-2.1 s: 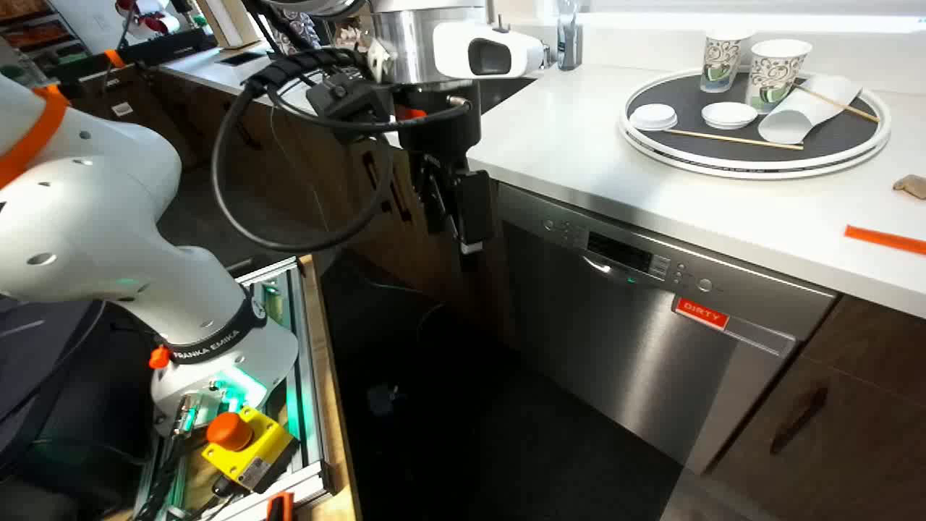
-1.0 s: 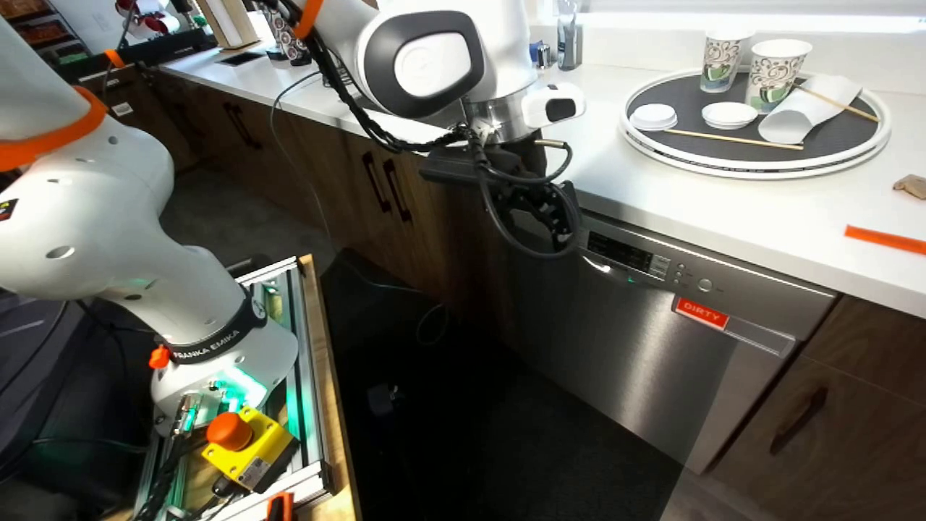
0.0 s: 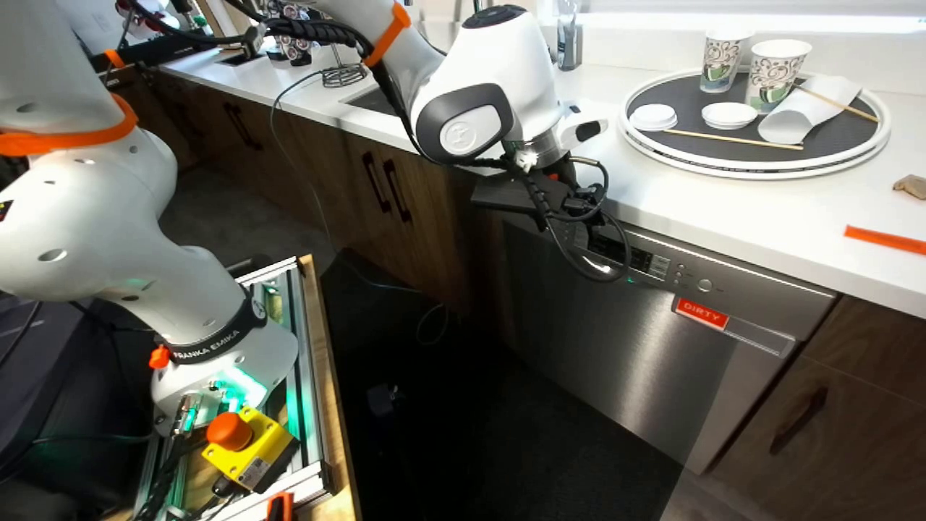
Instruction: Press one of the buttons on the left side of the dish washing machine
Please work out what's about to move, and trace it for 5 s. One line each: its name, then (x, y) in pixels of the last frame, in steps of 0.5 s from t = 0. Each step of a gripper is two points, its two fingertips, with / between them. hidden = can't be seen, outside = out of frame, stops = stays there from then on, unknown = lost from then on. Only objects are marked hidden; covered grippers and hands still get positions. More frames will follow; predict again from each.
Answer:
gripper: (592, 236)/(545, 229) (591, 238)/(547, 228) (584, 234)/(551, 227) (574, 241)/(566, 239) (582, 239)/(581, 239) stops

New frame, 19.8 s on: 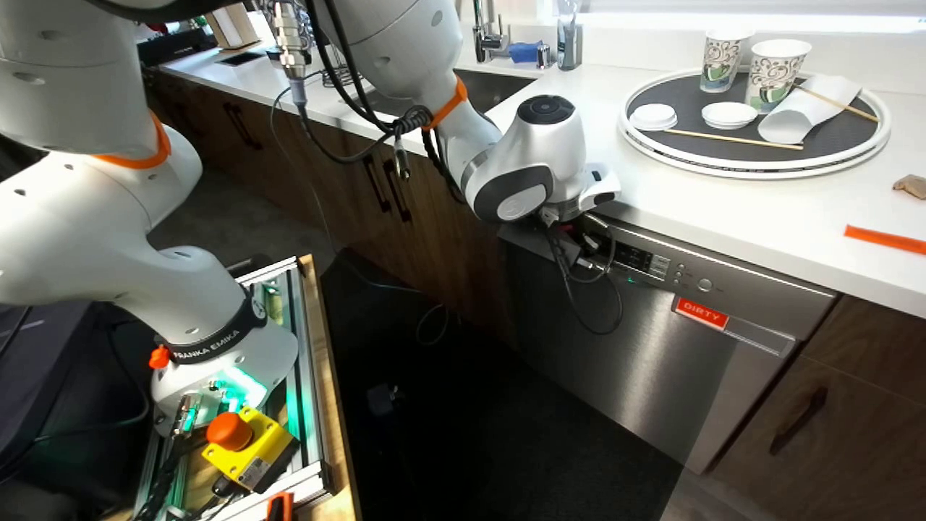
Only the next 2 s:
gripper: (569, 262)/(569, 262) (570, 266)/(568, 265) (579, 260)/(552, 253) (584, 258)/(539, 247) (582, 259)/(537, 246)

